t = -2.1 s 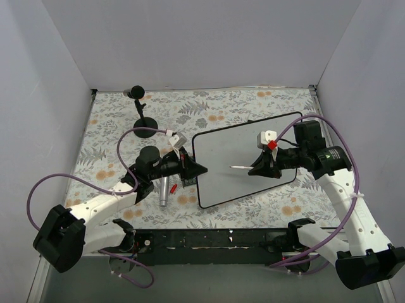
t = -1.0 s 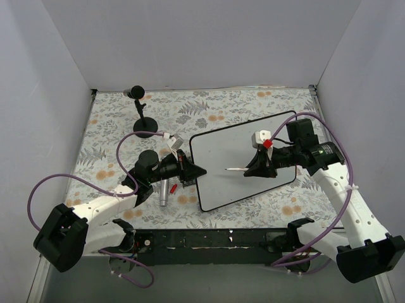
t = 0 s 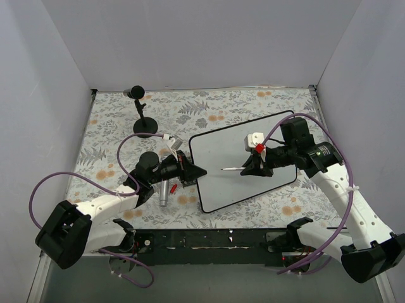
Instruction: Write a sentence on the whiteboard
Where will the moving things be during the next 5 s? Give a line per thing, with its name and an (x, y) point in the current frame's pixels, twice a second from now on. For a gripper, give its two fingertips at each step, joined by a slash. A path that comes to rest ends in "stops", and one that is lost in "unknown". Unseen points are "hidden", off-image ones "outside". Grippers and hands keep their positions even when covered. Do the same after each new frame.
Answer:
white marker with red tip: (239, 169) (238, 169) (237, 168) (236, 166) (235, 163) (231, 159) stops
robot's right gripper: (240, 171)/(239, 170) (239, 171)/(239, 170) (238, 171)/(238, 170) (238, 170)/(238, 169) (235, 167)/(235, 165) (230, 159)/(230, 158) stops

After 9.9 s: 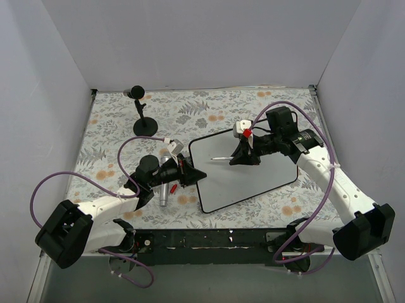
white marker with red tip: (227, 158) (227, 158) (230, 158) (228, 161) (225, 163) (225, 163) (224, 160) (224, 157) (222, 156) (219, 152) (219, 152)
robot's right gripper: (229, 161)/(229, 160) (228, 161)/(228, 160) (231, 161)/(231, 160) (232, 161)/(232, 159) (226, 166)/(226, 165) (226, 166)/(226, 165) (226, 162)/(226, 160) (225, 160)/(225, 159) (222, 159)/(222, 158) (220, 155)/(220, 154) (220, 155)/(220, 154)

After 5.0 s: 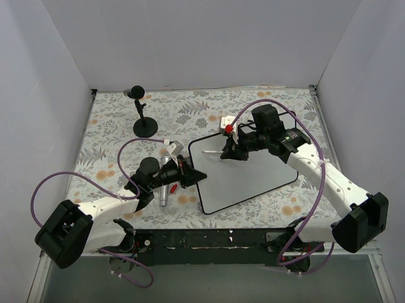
white marker with red tip: (219, 152) (219, 154) (220, 155) (220, 155) (220, 156) (221, 159) (222, 158) (222, 157) (221, 157) (221, 158) (223, 161)
robot's right gripper: (220, 155)/(220, 154) (220, 157)/(220, 156) (221, 158)/(221, 157) (221, 158)/(221, 157) (220, 159)/(220, 157) (222, 161)/(222, 159) (224, 161)/(224, 159) (224, 158)/(225, 157) (223, 159)/(223, 158) (221, 160)/(221, 159) (223, 164)/(224, 163)

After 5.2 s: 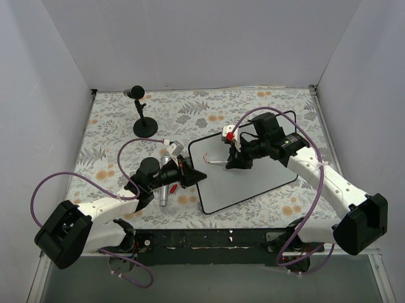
white marker with red tip: (224, 162) (229, 156) (231, 156) (231, 158) (231, 156) (231, 155) (233, 154) (232, 158) (231, 156) (233, 152) (238, 152)
robot's right gripper: (226, 165)/(226, 164) (229, 159)/(230, 158) (233, 160)/(233, 158) (232, 162)/(232, 160) (232, 159)/(232, 157) (230, 159)/(230, 158) (234, 156)/(234, 154) (234, 163)/(235, 162) (229, 157)/(229, 156) (238, 153)/(238, 152) (237, 155)/(238, 154)

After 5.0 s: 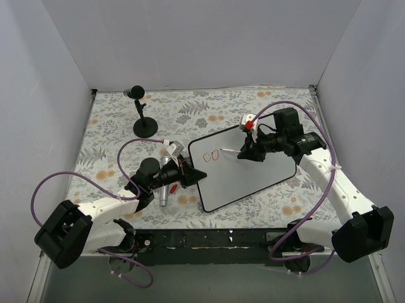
white marker with red tip: (238, 151) (238, 153) (239, 156) (242, 154) (241, 149) (245, 154) (246, 154) (247, 151) (249, 151) stops
robot's right gripper: (237, 155)/(238, 154) (237, 156)/(237, 155) (239, 161)/(239, 160) (242, 158)/(242, 157) (241, 151)/(241, 150) (244, 161)/(244, 160) (245, 154)/(245, 152) (248, 154)/(248, 153) stops

